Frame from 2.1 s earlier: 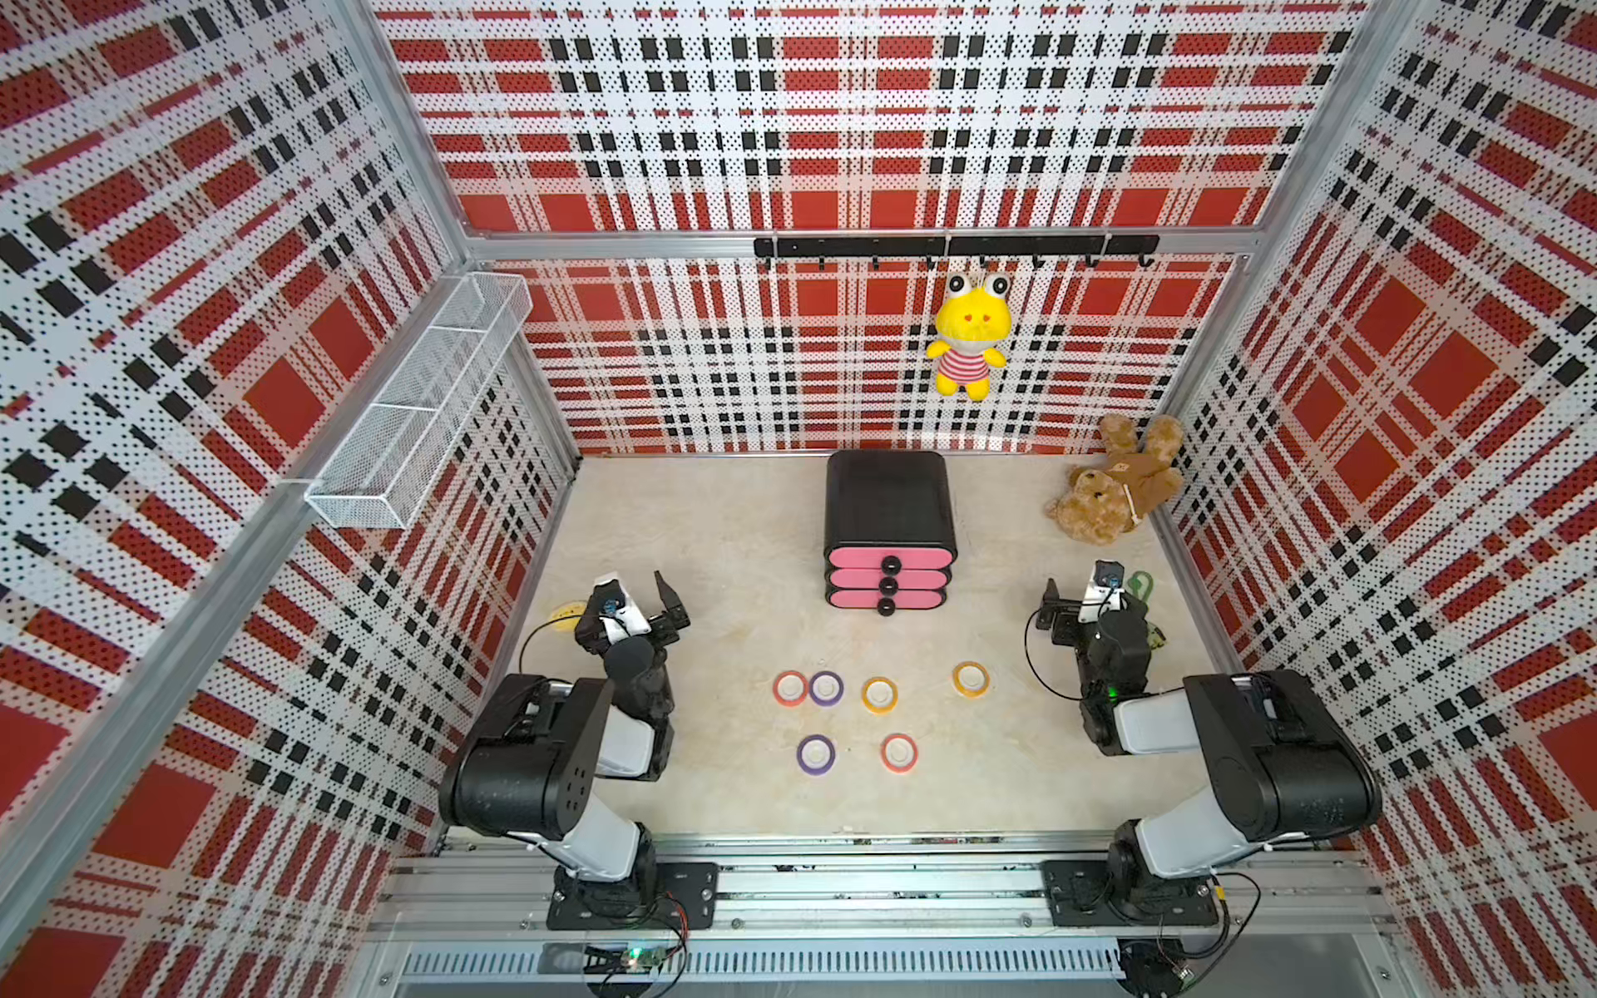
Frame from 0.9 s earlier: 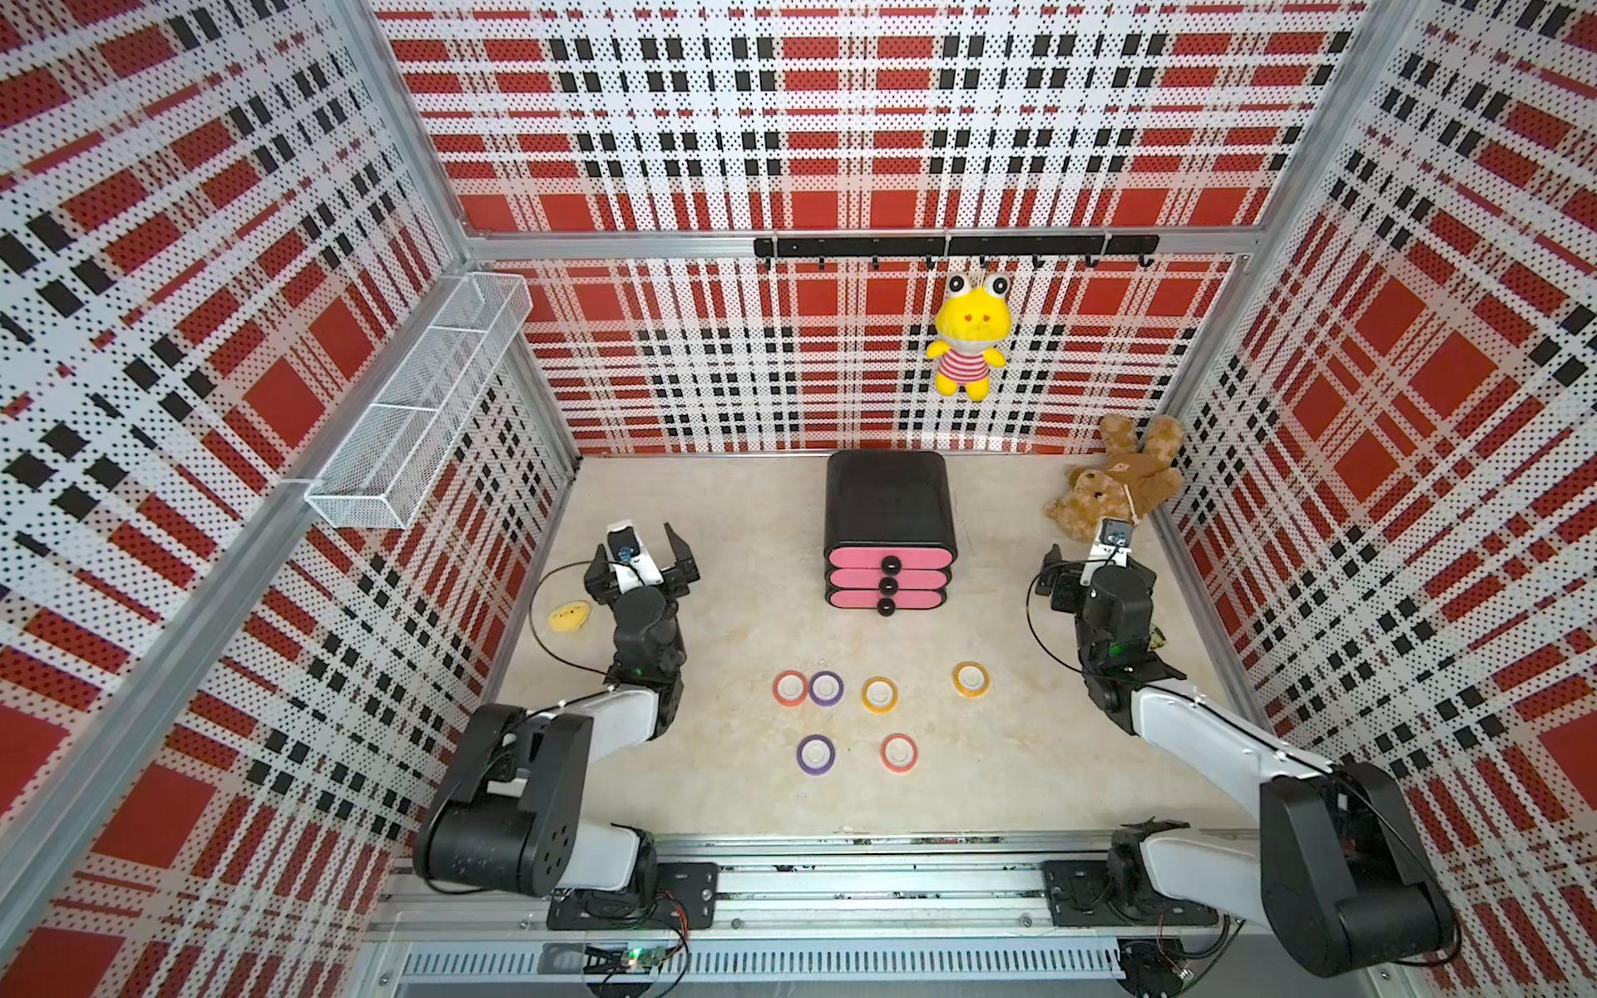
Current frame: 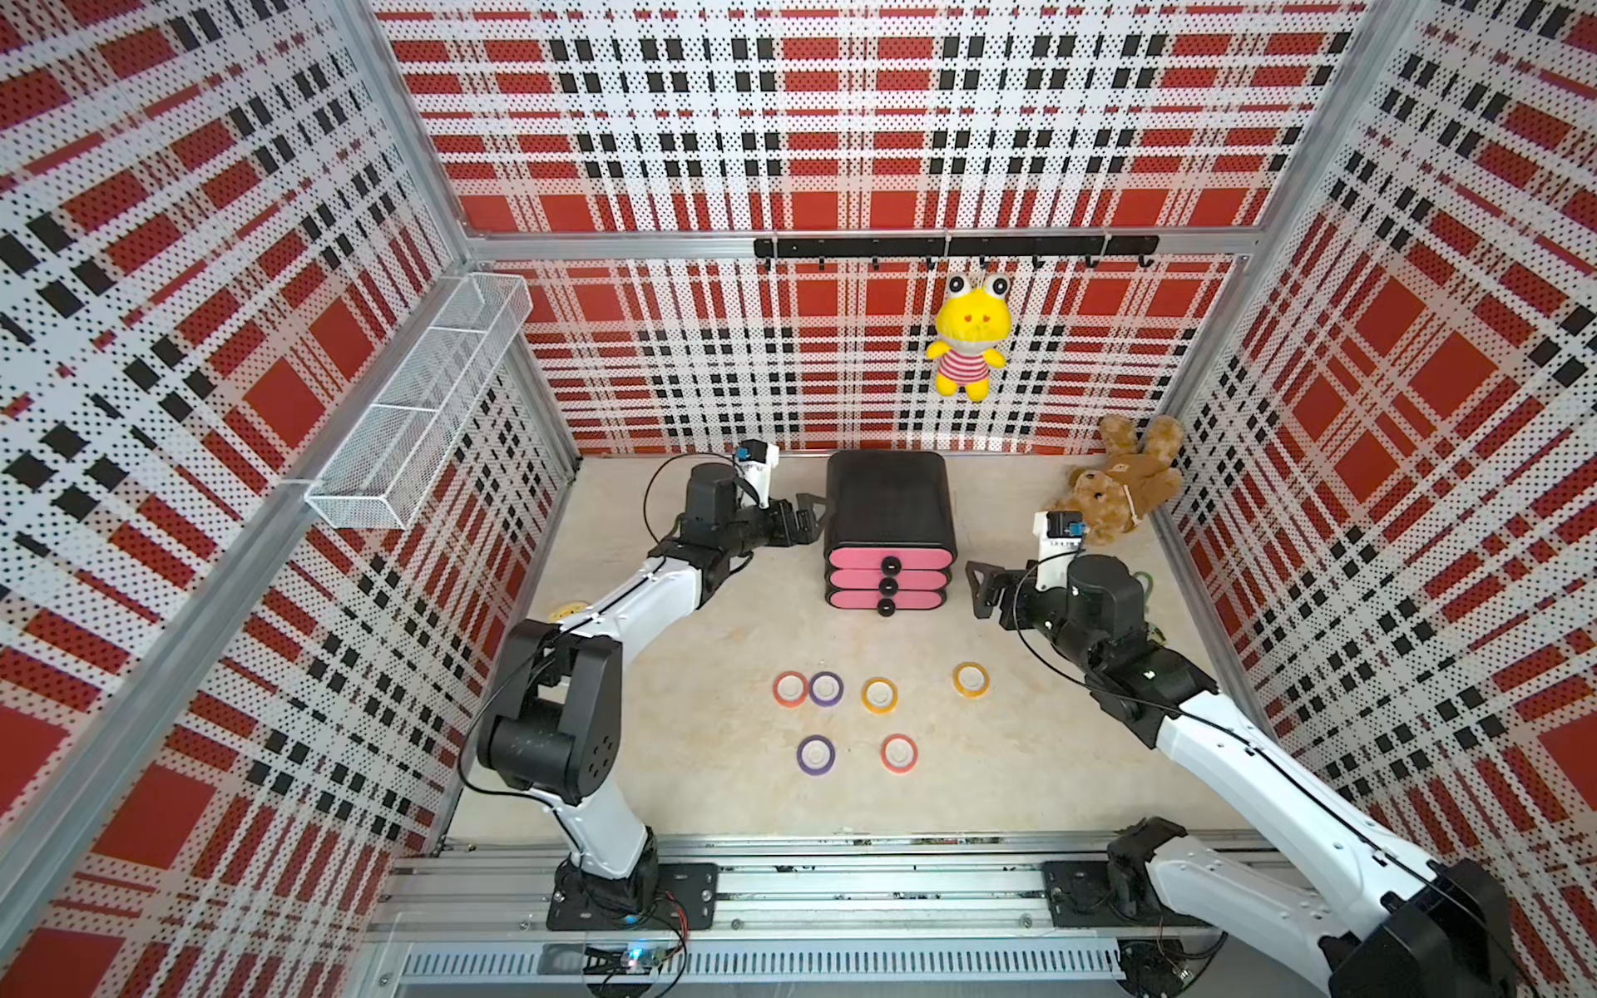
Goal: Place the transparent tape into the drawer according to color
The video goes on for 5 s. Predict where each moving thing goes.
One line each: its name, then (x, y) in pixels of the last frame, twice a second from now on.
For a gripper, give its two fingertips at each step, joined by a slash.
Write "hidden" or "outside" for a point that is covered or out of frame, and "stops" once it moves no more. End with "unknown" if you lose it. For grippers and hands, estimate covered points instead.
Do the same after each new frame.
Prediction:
robot's left gripper: (792, 507)/(834, 505) (824, 528)/(864, 525) (837, 539)/(873, 536) (837, 540)/(872, 538) (836, 542)/(870, 539) (836, 542)/(868, 539) (834, 541)/(866, 539) (833, 541)/(864, 538) stops
robot's right gripper: (967, 566)/(1027, 565) (911, 583)/(969, 575) (884, 566)/(937, 560) (889, 563)/(936, 561) (888, 563)/(929, 561) (896, 567)/(919, 566) (900, 576)/(921, 575) (901, 598)/(922, 597) (901, 617)/(922, 616) (891, 616)/(940, 615) (910, 603)/(972, 600)

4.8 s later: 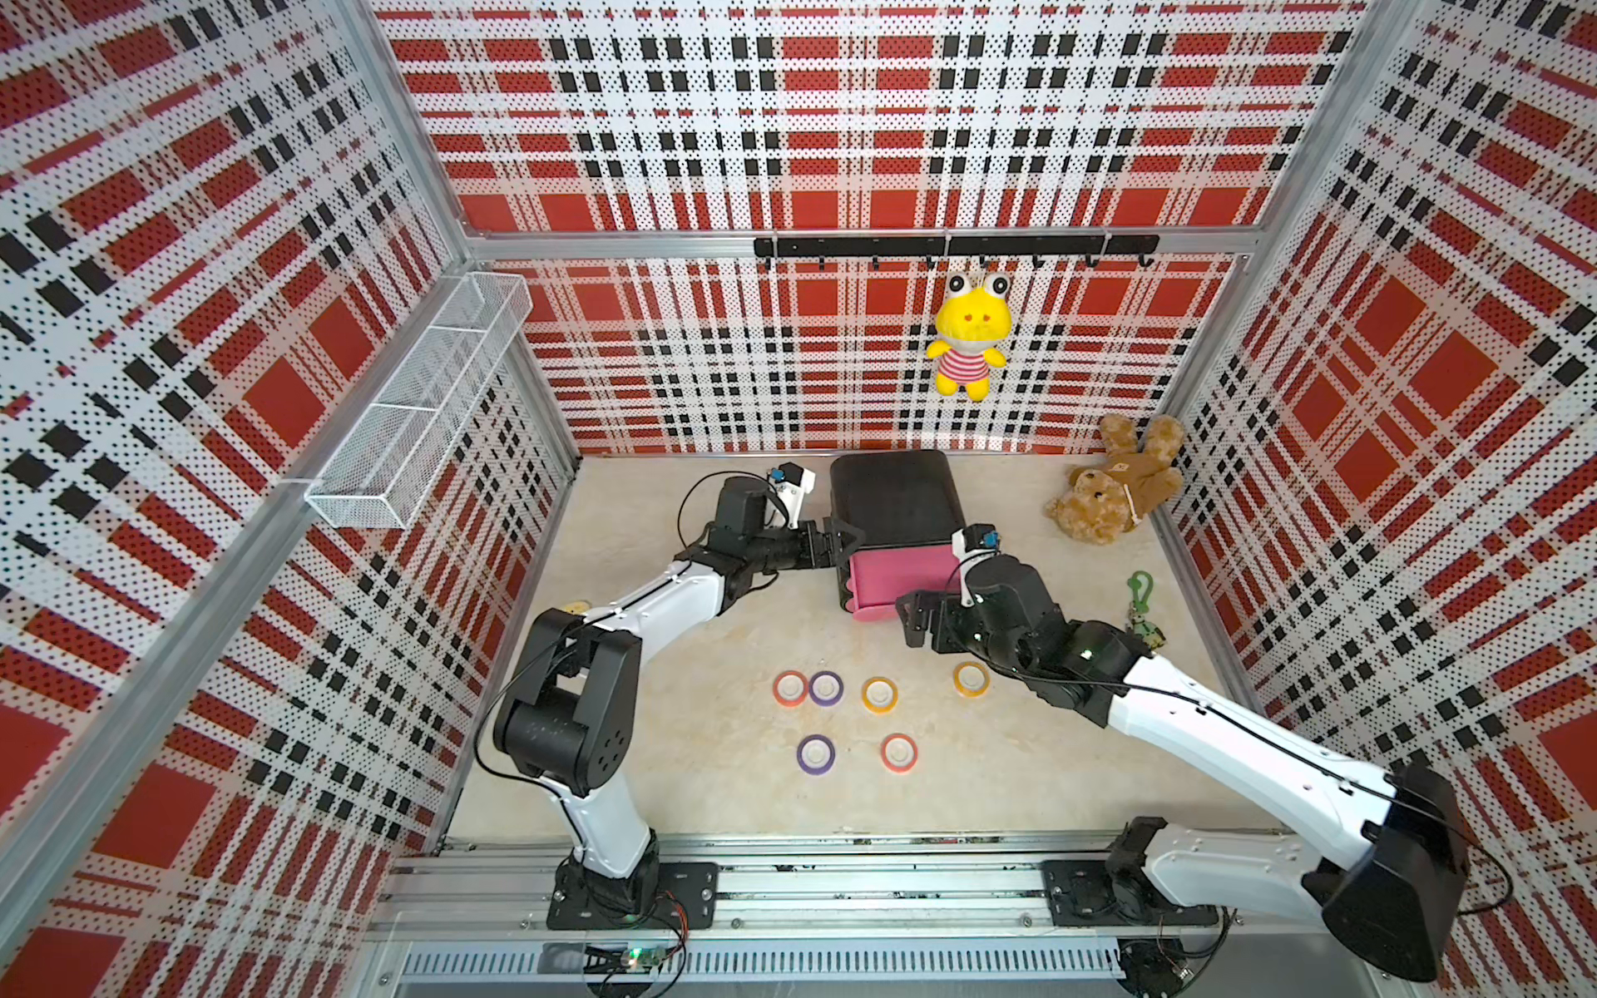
red tape ring: (791, 686) (791, 686) (791, 686) (791, 686) (790, 686) (787, 684) (783, 684) (783, 684) (776, 691) (780, 654) (797, 598)
robot's left gripper: (829, 540)/(863, 536) (792, 521)/(838, 514) (734, 629)/(794, 619) (742, 681)/(789, 678) (745, 688)/(787, 686) (760, 683)/(786, 684) (766, 686)/(783, 688) (768, 686)/(779, 687) (760, 690)/(771, 692) (760, 662)/(771, 662) (773, 589)/(785, 589)
robot's right gripper: (897, 604)/(959, 602) (926, 618)/(989, 612) (964, 606)/(1023, 605) (965, 626)/(1015, 630) (965, 626)/(1014, 629) (967, 625)/(1018, 629) stops

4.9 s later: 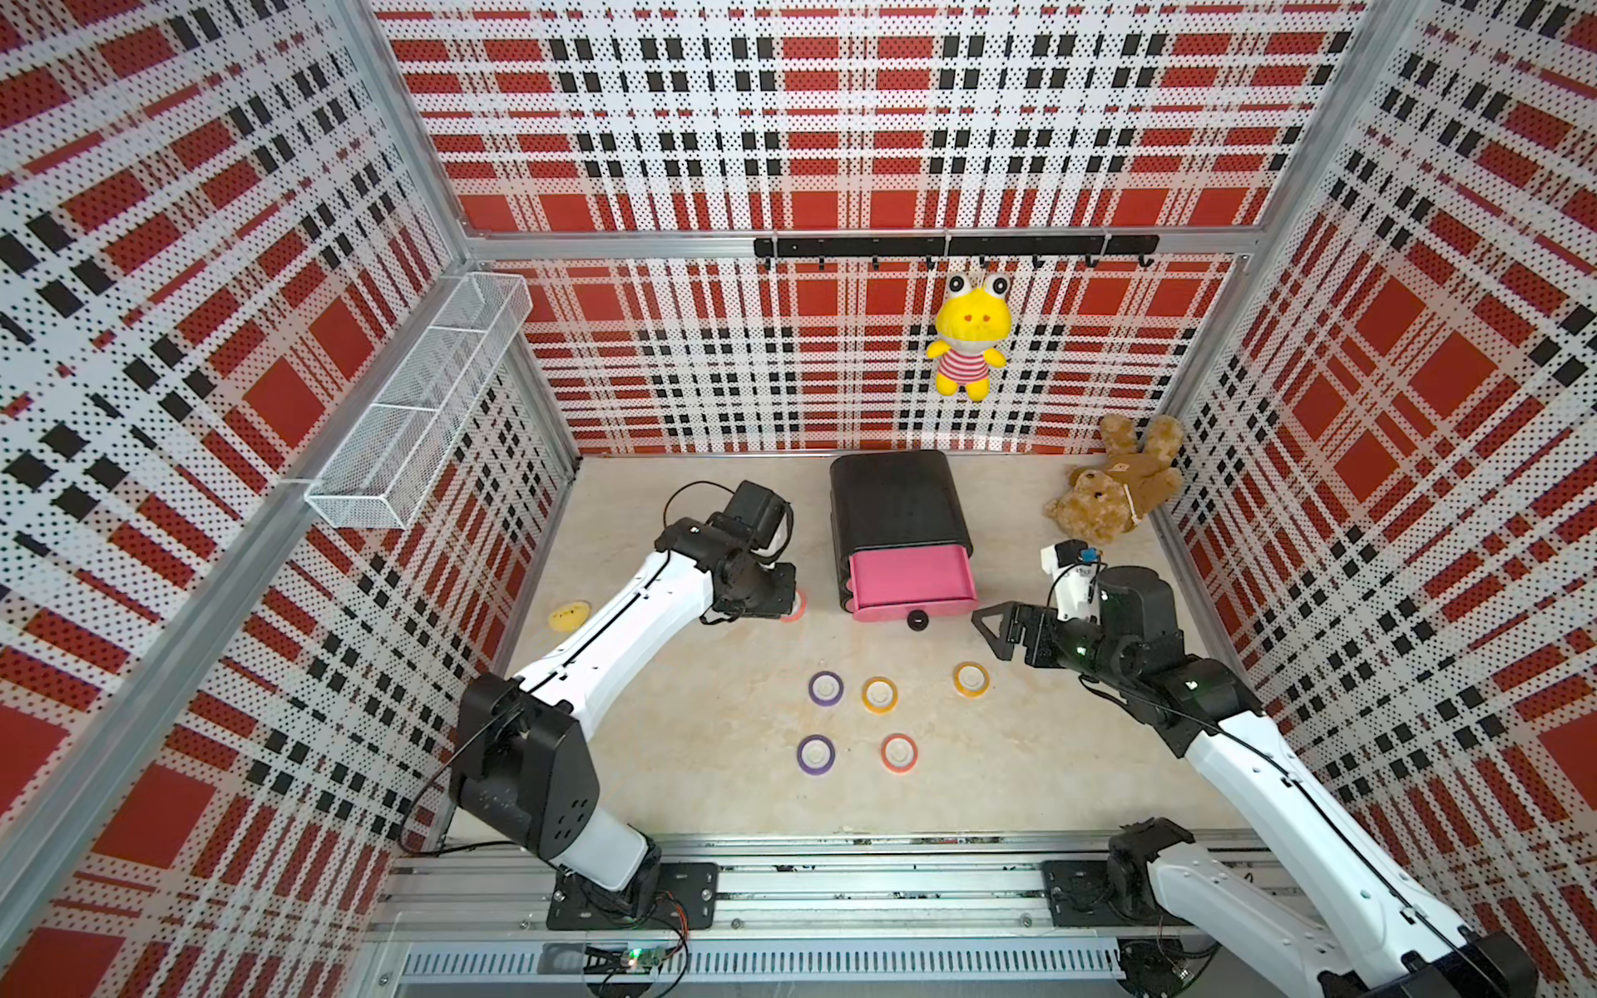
red tape ring: (789, 604) (832, 573) (871, 566) (886, 584) (891, 596) stops
red tape ring: (898, 751) (898, 751) (898, 751) (898, 751) (898, 751) (898, 751) (898, 751) (898, 751) (901, 752) (917, 760) (934, 768)
robot's left gripper: (769, 603)/(780, 604) (811, 564)/(823, 564) (861, 569)/(872, 571) (855, 561)/(896, 566) (831, 536)/(885, 541) (755, 584)/(805, 575) (745, 590)/(797, 579) stops
robot's right gripper: (975, 616)/(1024, 621) (976, 617)/(1025, 621) (979, 617)/(1028, 621) (979, 621)/(1029, 625) (940, 658)/(989, 650) (905, 718)/(961, 705) (911, 763)/(973, 745) (906, 753)/(969, 736) (897, 749)/(959, 731) (926, 762)/(976, 748) (933, 769)/(956, 764)

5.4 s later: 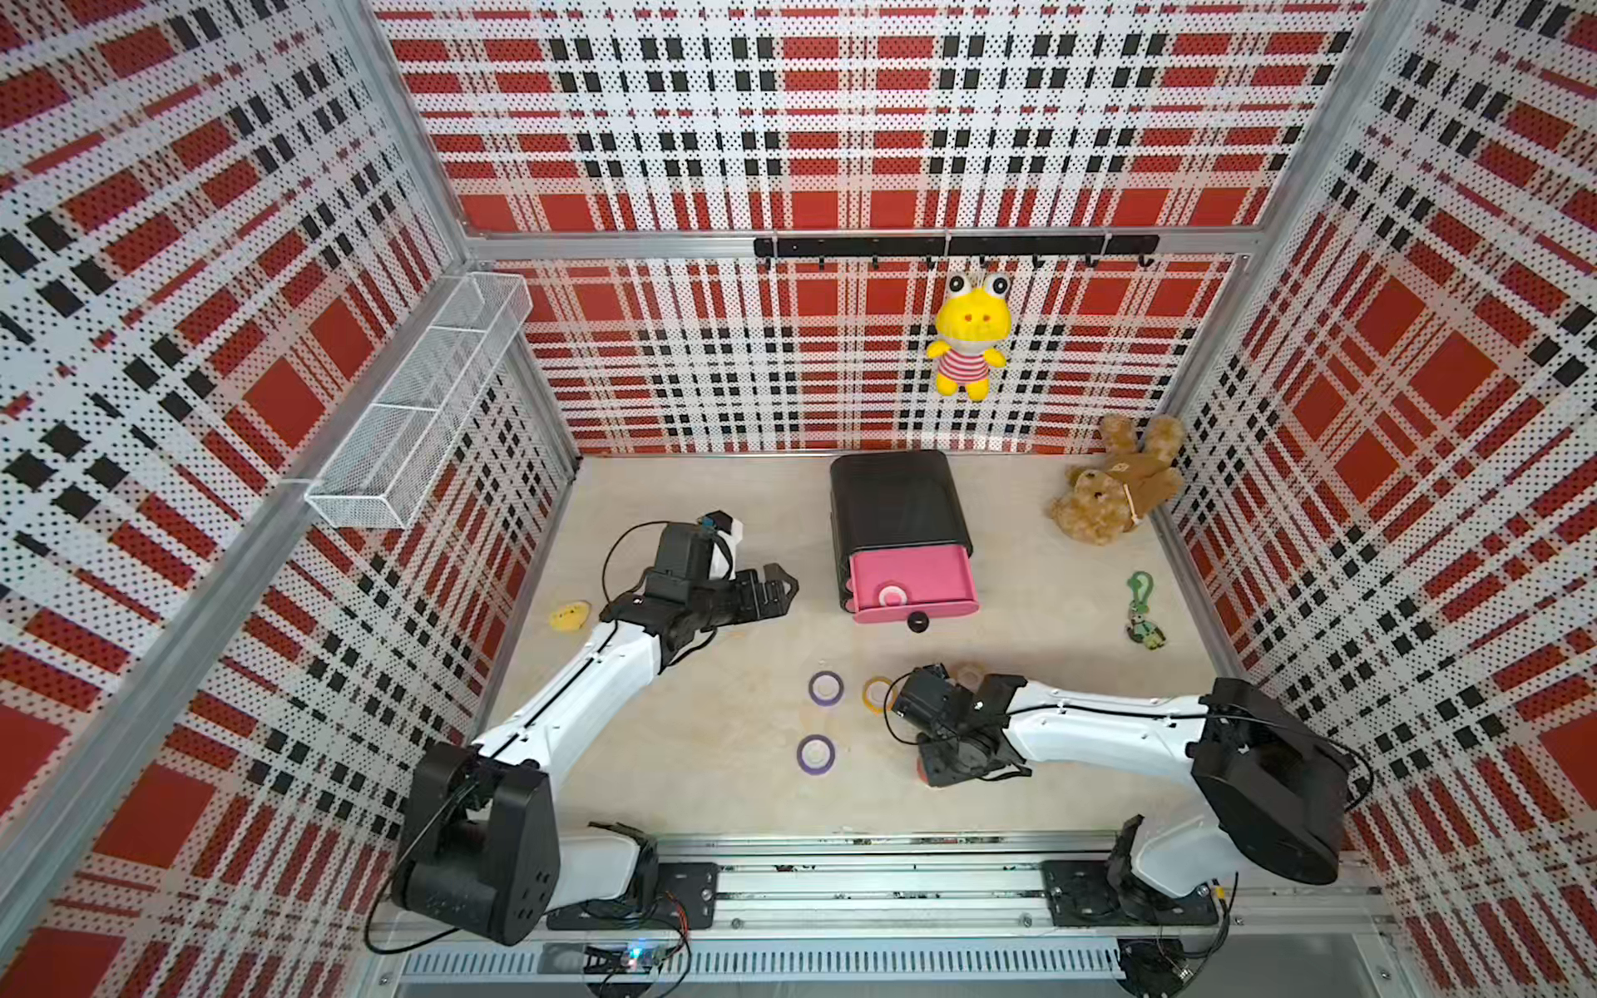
red tape ring: (936, 768) (933, 764) (933, 758) (940, 677) (949, 601) (944, 589) (935, 592) stops
robot's left gripper: (744, 597)/(795, 586) (736, 598)/(787, 586) (736, 598)/(787, 586) (741, 601)/(792, 589) (753, 603)/(805, 594) (753, 602)/(804, 592) (751, 600)/(803, 590) (759, 592)/(809, 581) (813, 548)/(853, 537) (833, 538)/(865, 529) (836, 541)/(865, 532)
robot's right gripper: (941, 768)/(954, 765) (940, 766)/(952, 763) (942, 756)/(954, 753) (941, 685)/(954, 683) (957, 593)/(969, 592) (936, 577)/(959, 573) (921, 580)/(965, 573) (908, 656)/(954, 645) (905, 653)/(954, 645) (900, 642)/(949, 637) (897, 633)/(936, 628)

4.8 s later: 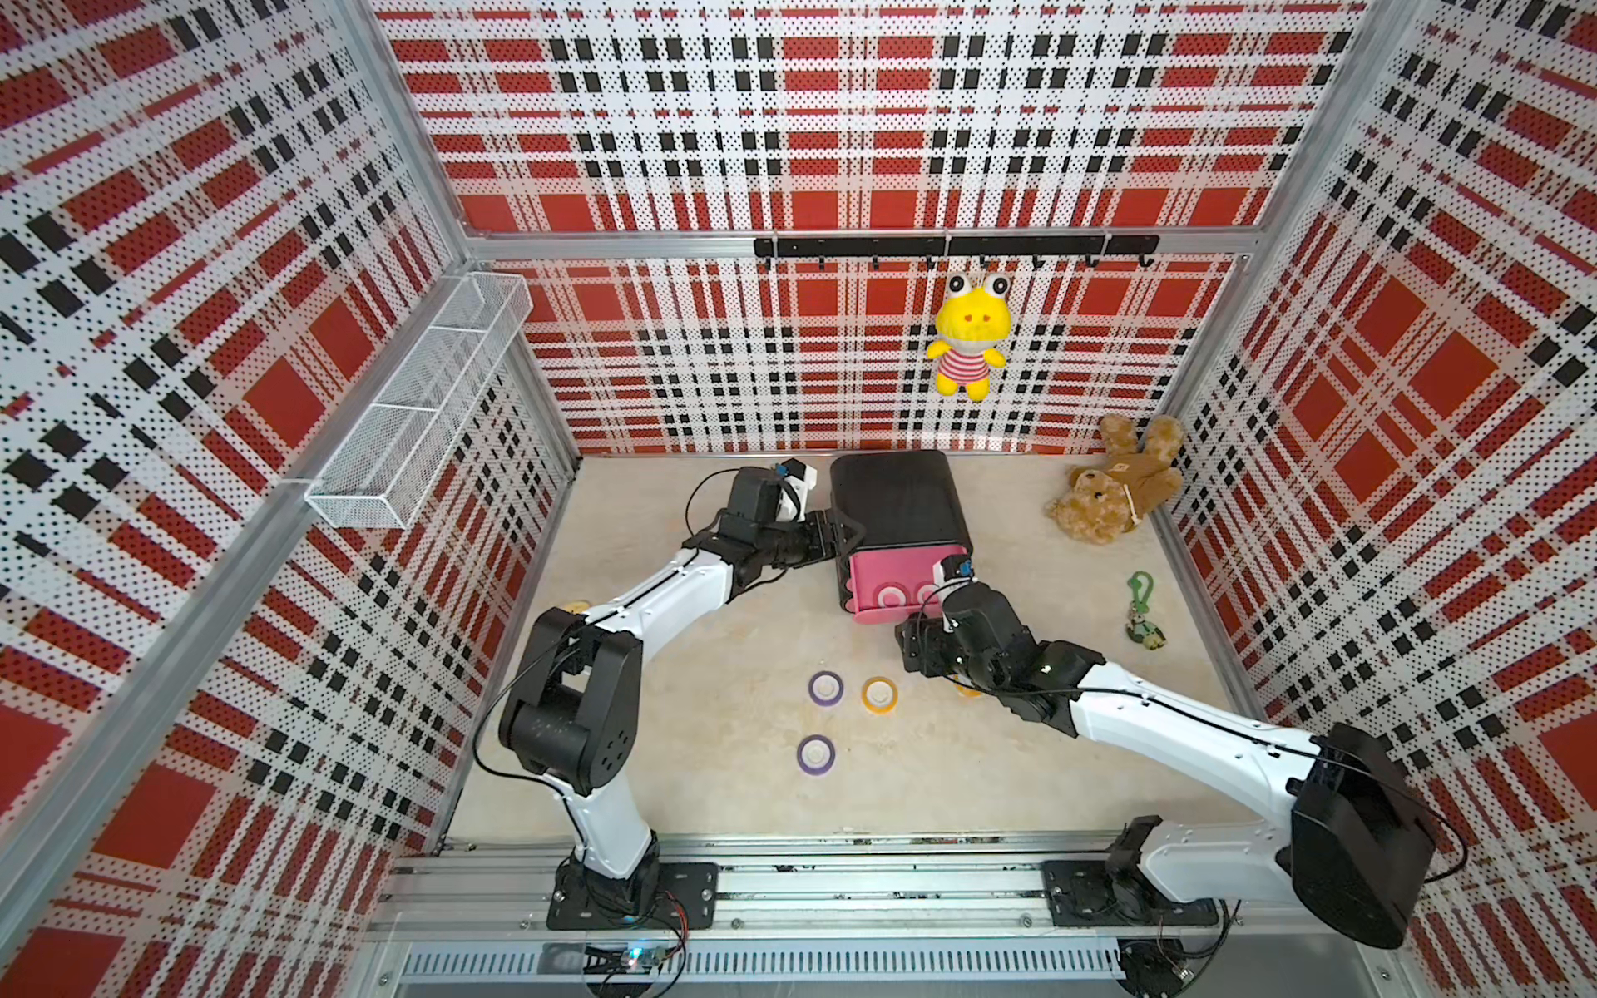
red tape ring: (891, 596) (891, 595) (889, 584) (886, 565) (886, 561) hidden hidden hidden hidden hidden hidden
robot's right gripper: (896, 632)/(944, 626) (900, 628)/(931, 624) (897, 610)/(931, 605) (883, 584)/(919, 577) (888, 569)/(924, 563) (888, 565)/(924, 559) (888, 561)/(925, 555) (884, 564)/(934, 555) (903, 607)/(953, 597) (891, 599)/(938, 589) (890, 587)/(933, 579)

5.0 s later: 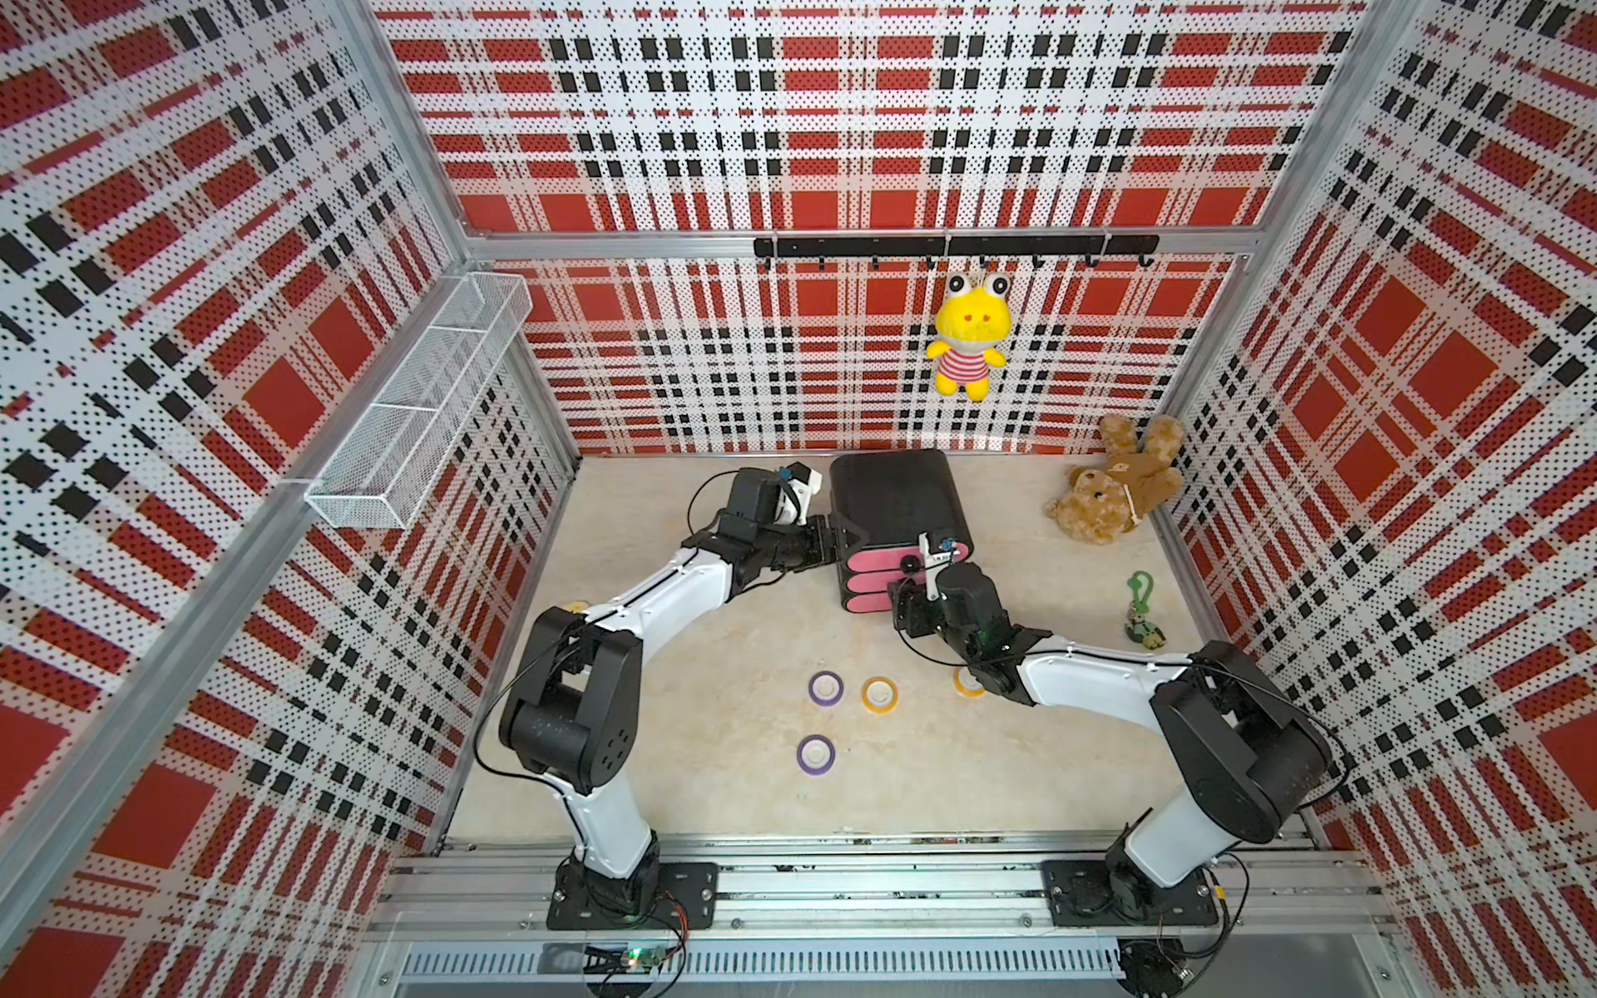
robot's left gripper: (839, 548)/(869, 539) (838, 547)/(868, 539) (838, 548)/(868, 539) (838, 548)/(868, 539) (838, 548)/(868, 539) (838, 548)/(868, 539) (837, 548)/(869, 539) (833, 551)/(872, 541) (831, 547)/(872, 536) (797, 525)/(837, 513) (793, 534)/(832, 521)
robot's right gripper: (890, 586)/(932, 578) (891, 587)/(927, 581) (898, 587)/(918, 584) (904, 603)/(923, 599) (905, 627)/(926, 623) (905, 639)/(934, 633) (902, 635)/(951, 626) (946, 639)/(1007, 633) (971, 669)/(1031, 671) stops

